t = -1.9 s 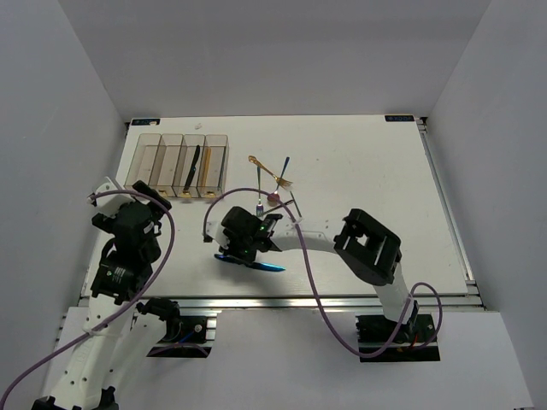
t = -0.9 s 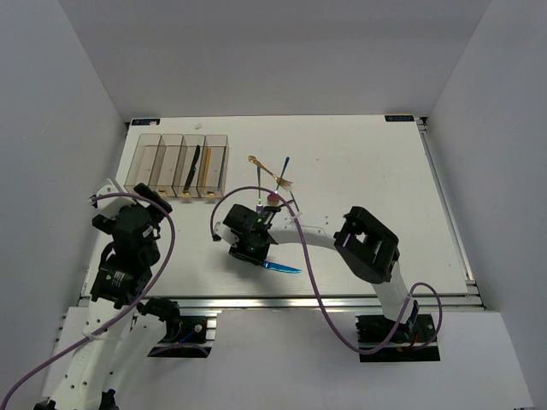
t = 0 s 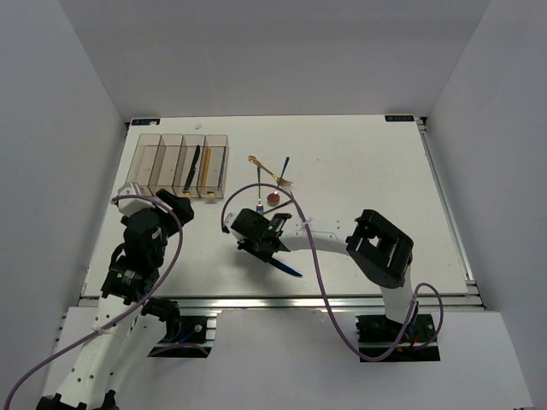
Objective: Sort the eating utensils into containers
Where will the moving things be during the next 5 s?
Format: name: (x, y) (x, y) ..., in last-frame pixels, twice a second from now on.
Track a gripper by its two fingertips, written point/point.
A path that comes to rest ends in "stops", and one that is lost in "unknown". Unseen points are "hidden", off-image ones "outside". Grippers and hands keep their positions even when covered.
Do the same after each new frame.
shiny blue knife: (272, 261) (272, 255) (272, 254) (272, 254) (272, 254) (272, 254) (272, 254) (273, 253) (274, 252) (274, 251) (270, 248)
robot's left gripper: (162, 213)/(186, 198) (185, 212)/(205, 198) (173, 208)/(195, 194) (165, 211)/(190, 199) (164, 212)/(190, 199) (164, 212)/(190, 199) (163, 211)/(189, 199) (170, 212)/(194, 201) (188, 223)/(208, 211) (195, 228)/(213, 215) (208, 236)/(222, 224)
robot's right gripper: (262, 253)/(262, 253) (259, 239)/(259, 239) (253, 252)/(264, 236) (254, 250)/(258, 243) (258, 252)/(263, 244) (260, 253)/(265, 247) (263, 250)/(263, 250) (263, 248)/(263, 247) (264, 248)/(264, 246) (263, 245)/(264, 244) (260, 241)/(261, 240)

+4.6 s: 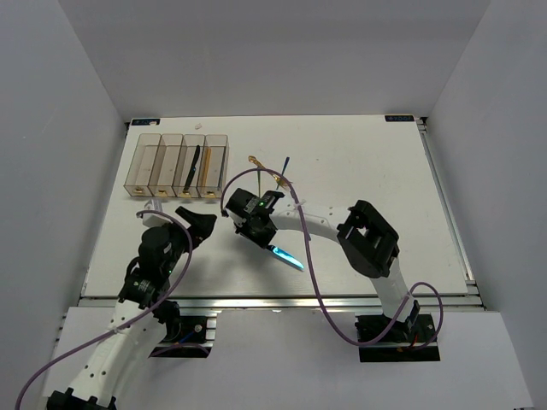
shiny blue knife: (274, 250) (268, 247) (263, 245) (258, 242) (249, 238) (232, 221) (202, 183) (188, 153) (194, 159) (196, 165) (197, 170)
robot's left gripper: (197, 228)/(214, 216) (214, 234)/(226, 223) (221, 231)/(229, 221) (223, 230)/(229, 220) (224, 229)/(229, 220) (226, 220)/(226, 220) (193, 159)/(193, 159) (181, 118)/(181, 118) (189, 134)/(194, 134) (170, 135)/(193, 134) (131, 154)/(158, 137)
robot's right gripper: (263, 245)/(264, 244) (259, 241)/(260, 240) (253, 241)/(254, 240) (250, 239)/(250, 238) (239, 233)/(240, 232) (232, 232)/(233, 231) (272, 216)/(294, 200) (291, 223)/(313, 208) (291, 221)/(312, 207) (292, 220)/(313, 207) (293, 203)/(315, 197)

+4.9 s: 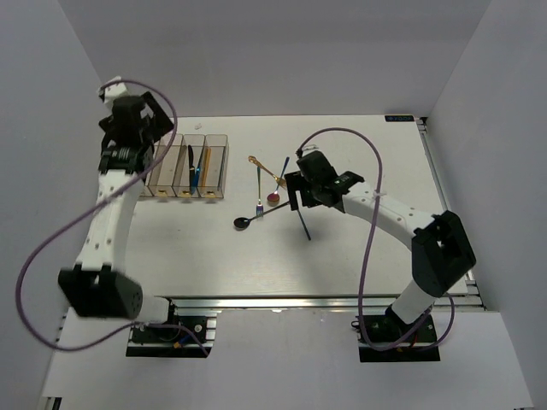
dark blue chopstick: (299, 213) (301, 213) (305, 214) (289, 205) (257, 203) (246, 206) (228, 172) (220, 165) stops
robot's left gripper: (134, 135)/(161, 119) (147, 209)/(174, 196) (148, 206)/(174, 193) (185, 198)/(207, 190) (242, 201)/(252, 198) (250, 193)/(250, 193) (226, 143)/(226, 143) (211, 151)/(211, 151) (195, 149)/(221, 151) (251, 185)/(268, 196) (257, 214)/(268, 224)
robot's right gripper: (293, 202)/(317, 196) (299, 218)/(310, 214) (303, 220)/(303, 220) (296, 204)/(296, 204) (256, 211)/(256, 211) (248, 216)/(248, 216) (282, 197)/(299, 194) (293, 212)/(313, 205) (295, 214)/(316, 210) (301, 212)/(323, 207) (303, 219)/(324, 212)

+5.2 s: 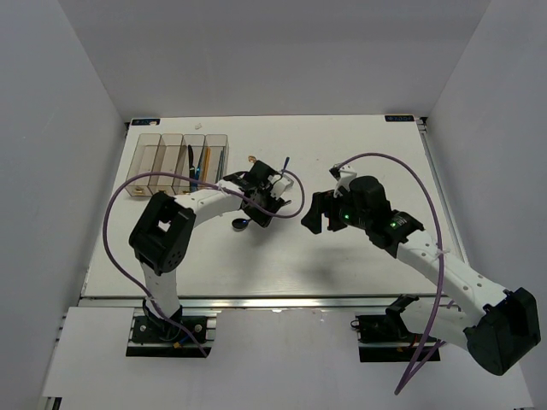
black spoon: (261, 215) (264, 219) (267, 221) (277, 232) (238, 175) (165, 145) (165, 156) (166, 164) (169, 168) stops
robot's left gripper: (257, 216)/(267, 224) (255, 216)/(262, 221) (262, 220)/(266, 223) (277, 235)/(277, 235) (251, 175)/(251, 175) (163, 128)/(163, 128) (170, 152)/(170, 152) (166, 156)/(166, 156) (147, 144)/(168, 143) (135, 163)/(162, 150) (146, 207)/(171, 193)
robot's right gripper: (302, 220)/(323, 213) (300, 223)/(321, 216) (299, 223)/(320, 216) (300, 226)/(320, 219) (311, 211)/(334, 204) (308, 214)/(330, 207) (305, 216)/(327, 209) (305, 217)/(326, 209) (304, 217)/(325, 209) (293, 206)/(313, 200) (278, 179)/(302, 179)

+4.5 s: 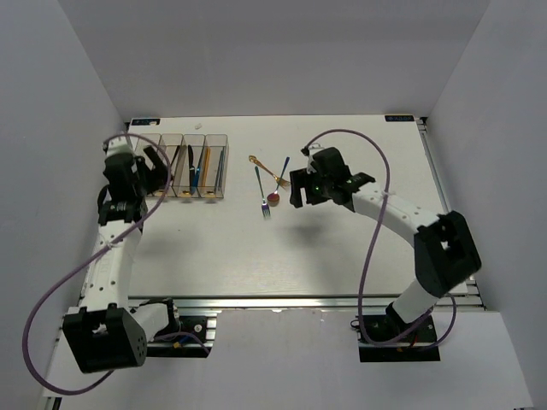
iridescent spoon with blue handle: (279, 181) (279, 181) (279, 181) (279, 181) (285, 182) (287, 188) (286, 188) (286, 186) (287, 187) (295, 200) (296, 201)
ornate gold fork: (270, 173) (270, 173) (270, 173) (270, 173) (272, 183) (272, 184) (272, 184) (272, 184) (271, 183) (280, 181) (282, 180)
robot's left gripper: (139, 181)/(165, 167) (147, 206)/(172, 193) (153, 205)/(178, 192) (157, 203)/(181, 192) (157, 203)/(181, 191) (157, 202)/(182, 191) (163, 200)/(187, 189) (164, 200)/(187, 189) (164, 200)/(187, 189) (174, 201)/(195, 190) (208, 205)/(223, 196)
robot's right gripper: (292, 200)/(312, 195) (277, 178)/(300, 178) (279, 161)/(289, 162) (284, 171)/(287, 171) (289, 174)/(289, 174) (290, 173)/(290, 173) (285, 167)/(297, 168) (281, 191)/(287, 191) (286, 189)/(286, 189) (297, 205)/(297, 205) (297, 203)/(297, 203)

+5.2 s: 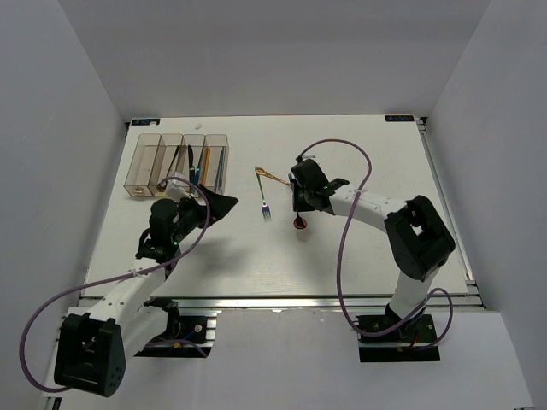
iridescent spoon with blue handle: (297, 202) (267, 205) (252, 215) (237, 192) (167, 142) (155, 153) (164, 158) (170, 161) stops
robot's left gripper: (221, 207)/(235, 198) (240, 206)/(254, 198) (244, 203)/(249, 199) (239, 172)/(239, 172) (174, 129)/(174, 129) (156, 132)/(156, 132) (161, 143)/(166, 143) (130, 126)/(157, 121) (116, 150)/(142, 133) (132, 190)/(156, 173) (170, 197)/(188, 183)
robot's right gripper: (296, 205)/(296, 205) (263, 214)/(263, 214) (251, 219)/(251, 219) (248, 209)/(270, 203) (290, 207)/(314, 202) (292, 221)/(314, 214) (292, 221)/(314, 214) (287, 217)/(310, 210) (271, 201)/(286, 196) (259, 196)/(263, 194) (275, 212)/(275, 212)

